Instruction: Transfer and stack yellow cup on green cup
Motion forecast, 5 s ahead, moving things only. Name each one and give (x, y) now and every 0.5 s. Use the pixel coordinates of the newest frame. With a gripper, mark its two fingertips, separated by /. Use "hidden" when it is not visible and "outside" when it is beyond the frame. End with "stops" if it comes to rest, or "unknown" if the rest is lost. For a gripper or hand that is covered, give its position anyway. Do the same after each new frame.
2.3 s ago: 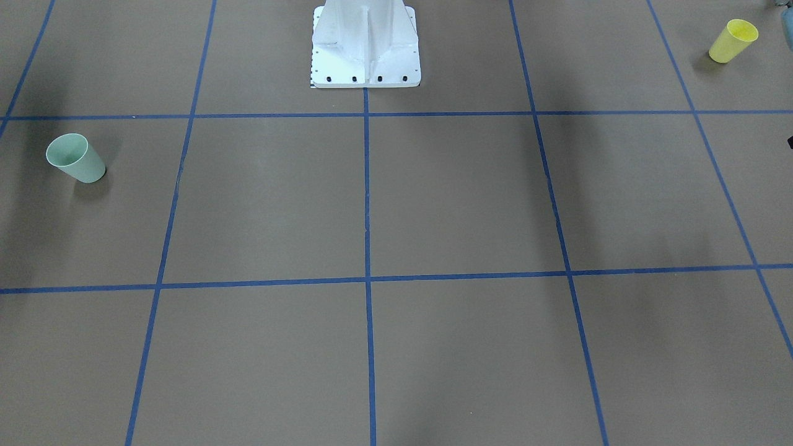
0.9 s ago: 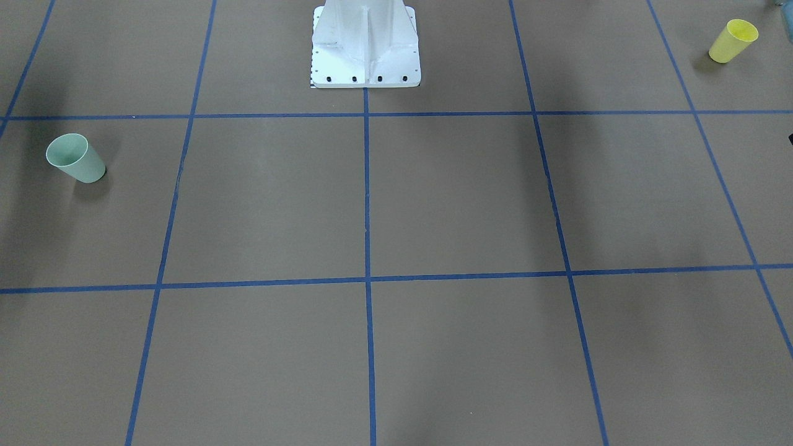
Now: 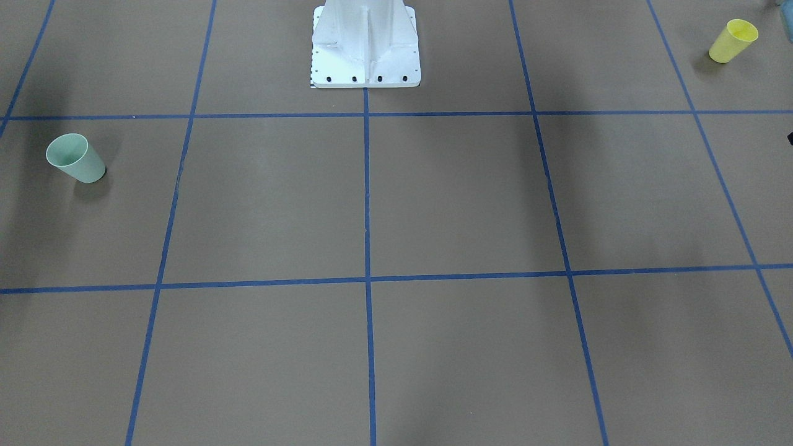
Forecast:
robot's left gripper: outside outside/(787, 137) outside/(782, 127) outside/(780, 131) outside/(778, 150) (753, 140)/(736, 169) (740, 115)/(736, 148) (744, 74)/(754, 106) (723, 48)/(738, 77) (713, 32)/(731, 60) (715, 29)/(735, 55)
robot's right gripper: outside outside outside outside outside outside (8, 183)/outside (24, 183)/outside (38, 183)/outside (44, 185)/outside (47, 186)/(0, 193)

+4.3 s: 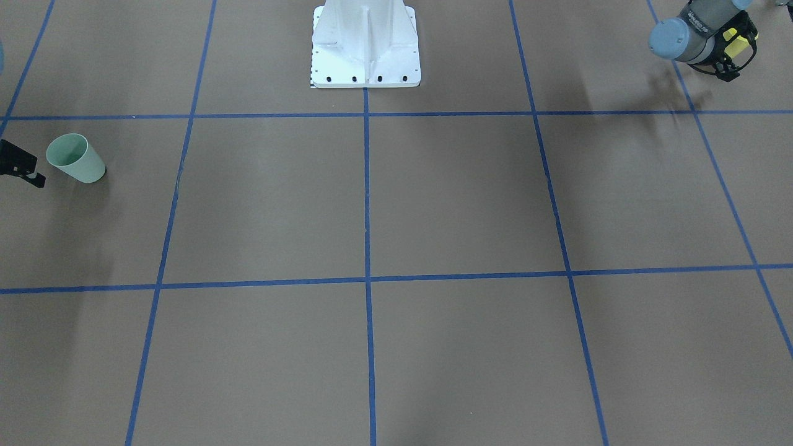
yellow cup: (732, 41) (732, 41) (732, 41) (733, 41) (735, 42) (759, 37) (782, 31) hidden hidden hidden hidden
robot's left gripper: (720, 40)/(736, 69) (712, 29)/(731, 55) (717, 31)/(736, 56) (717, 37)/(735, 62) (724, 38)/(740, 61) (742, 34)/(756, 52) (785, 24)/outside outside outside outside outside
robot's right gripper: (42, 184)/outside (46, 186)/outside (48, 186)/(1, 193) (51, 185)/(4, 192) (52, 185)/(6, 192) (54, 185)/(8, 191) (60, 186)/(14, 193) (67, 191)/(22, 198) (82, 202)/(37, 207) (85, 208)/(39, 213) (85, 209)/(39, 213)

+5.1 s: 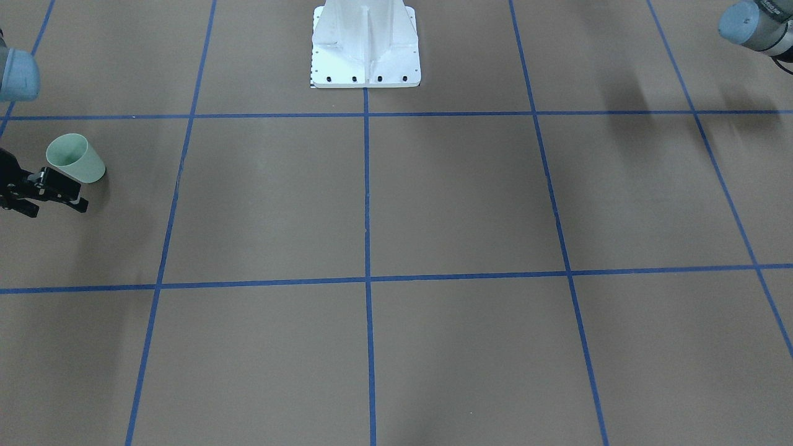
yellow cup: hidden hidden (747, 173) (674, 212) (580, 235) (491, 236) (399, 231) (318, 213) (325, 197) (332, 181) (333, 167)
robot's left gripper: outside outside (761, 171)/(740, 191) (700, 221)/(669, 236) (562, 269)/(527, 266) (452, 267)/(420, 252) (381, 251)/(353, 228) (319, 242)/(297, 215) (328, 218)/(313, 190) (337, 208)/(322, 179) (333, 188)/(321, 158)
robot's right gripper: (84, 209)/(39, 213) (84, 209)/(39, 213) (85, 210)/(40, 211) (88, 209)/(43, 210) (113, 215)/(66, 219) (153, 215)/(106, 217) (215, 194)/(169, 197) (260, 179)/(214, 181) (272, 169)/(227, 173) (285, 160)/(239, 165) (301, 150)/(256, 159)

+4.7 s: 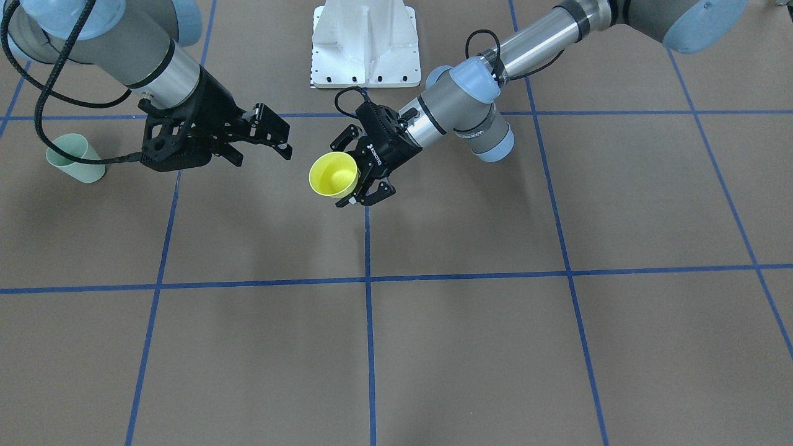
yellow cup: (335, 175) (331, 163) (328, 151) (325, 141) (320, 136) (314, 132) (310, 125) (306, 118) (300, 111) (235, 128) (148, 131)
robot's left gripper: (335, 200)/(321, 171) (334, 183)/(324, 154) (331, 178)/(321, 148) (324, 171)/(315, 140) (321, 168)/(315, 139) (314, 161)/(309, 132) (309, 151)/(305, 122) (306, 145)/(302, 115) (301, 145)/(295, 110) (306, 149)/(297, 106) (325, 173)/(307, 130)
robot's right gripper: (294, 154)/(249, 161) (304, 149)/(259, 158) (313, 143)/(270, 152) (311, 136)/(270, 144) (308, 130)/(269, 138) (306, 130)/(279, 135) (306, 126)/(284, 131) (298, 121)/(294, 122) (286, 116)/(284, 116) (230, 127)/(228, 127) (122, 141)/(120, 141)

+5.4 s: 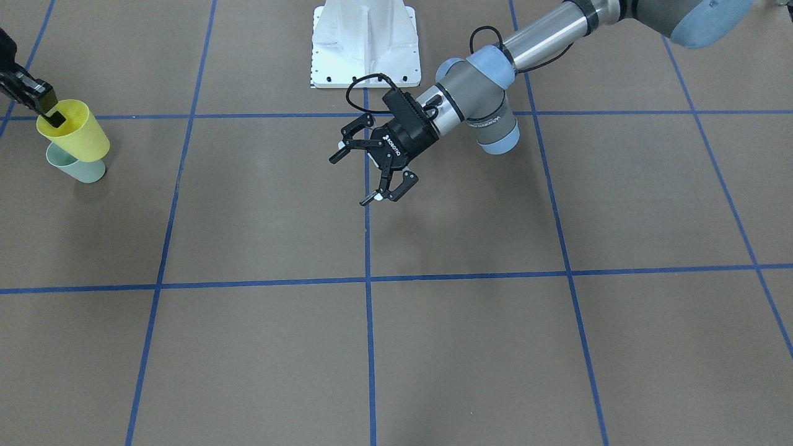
yellow cup: (76, 131) (66, 134) (56, 136) (51, 138) (50, 138) (53, 140) (61, 145) (68, 150) stops
robot's left gripper: (359, 204)/(331, 164) (401, 232)/(365, 197) (408, 237)/(372, 204) (408, 237)/(372, 204) (408, 237)/(372, 204) (409, 237)/(372, 204) (409, 238)/(373, 205) (442, 267)/(401, 239) (542, 320)/(493, 302) (673, 329)/(621, 320) (776, 301)/(721, 286)
robot's right gripper: (63, 124)/(61, 124) (34, 118)/(32, 117) (34, 129)/(32, 128) (35, 129)/(34, 128) (34, 129)/(32, 128) (35, 131)/(33, 130) (47, 137)/(26, 128) (57, 141)/(20, 127) (58, 159)/(21, 147) (25, 184)/outside outside

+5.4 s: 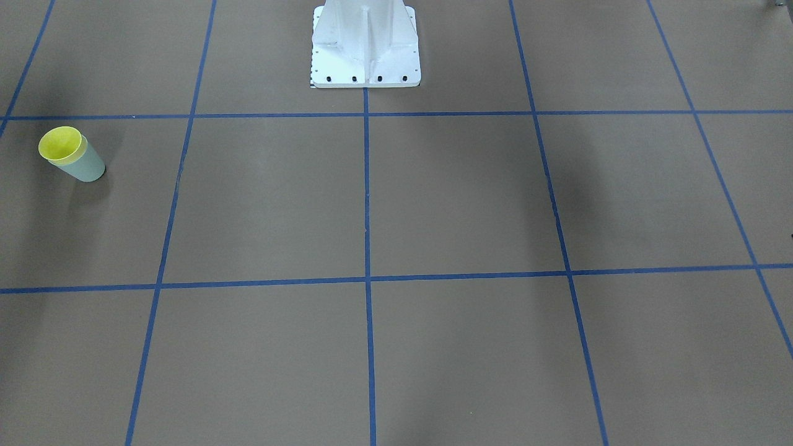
robot's left gripper: outside outside outside outside outside outside/(784, 152) outside/(785, 143) outside outside outside outside

